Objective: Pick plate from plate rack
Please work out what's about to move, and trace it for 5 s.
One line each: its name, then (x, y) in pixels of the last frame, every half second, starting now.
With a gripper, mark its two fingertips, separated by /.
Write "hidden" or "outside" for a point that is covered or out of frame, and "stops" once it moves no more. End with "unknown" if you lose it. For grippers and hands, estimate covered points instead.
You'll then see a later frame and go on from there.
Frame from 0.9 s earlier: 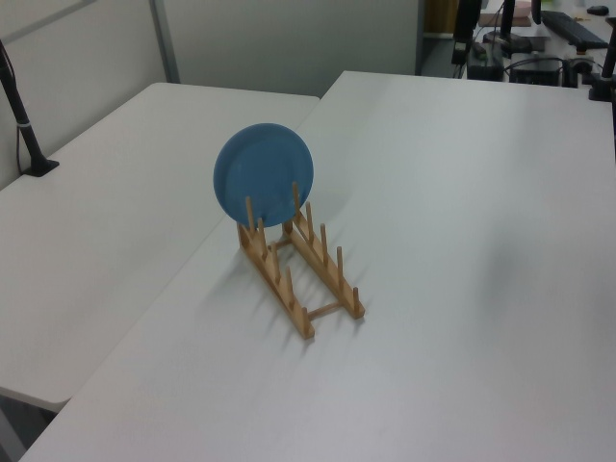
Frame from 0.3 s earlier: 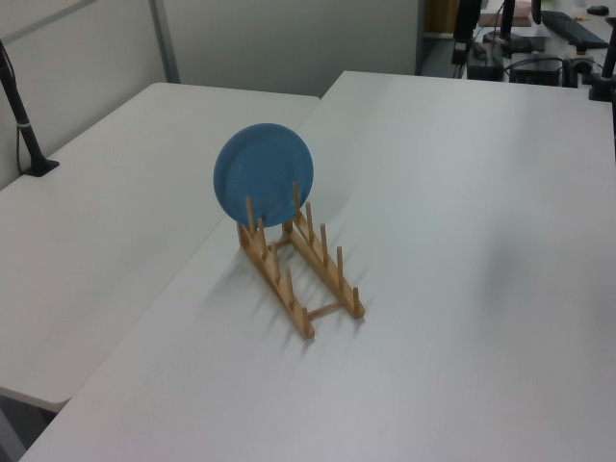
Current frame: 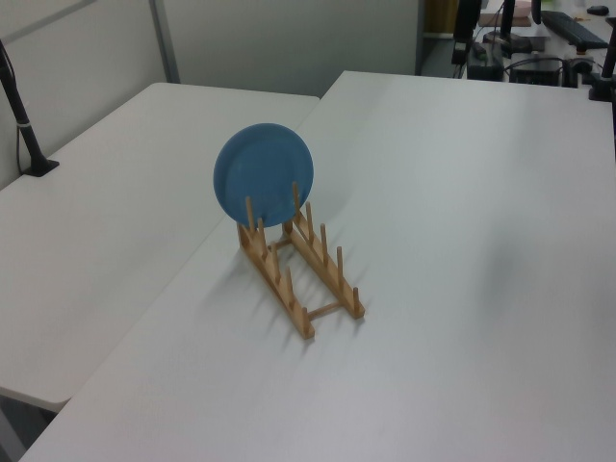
gripper: (463, 53)/(457, 65) (463, 53)/(457, 65) (462, 53)/(458, 65) (461, 52)/(465, 65) (440, 34)/(443, 48) (395, 17)/(392, 34) (350, 59)/(338, 83) (326, 97)/(311, 124) (307, 114)/(289, 139) (294, 125)/(280, 143) (288, 139)/(285, 143)

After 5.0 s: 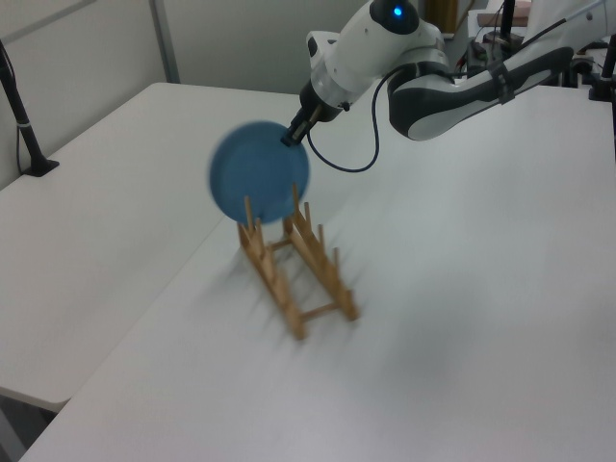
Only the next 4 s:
blue plate: (259, 172) (250, 157) (255, 97) (373, 109) (444, 141) (444, 190) (442, 198) stops
gripper: (288, 139)/(285, 143) (285, 132)/(283, 134) (293, 76)/(291, 77) (380, 71)/(379, 73) (455, 108)/(455, 109) (454, 162)/(454, 163) (452, 174)/(452, 176) (444, 148)/(441, 161) (460, 90)/(444, 102)

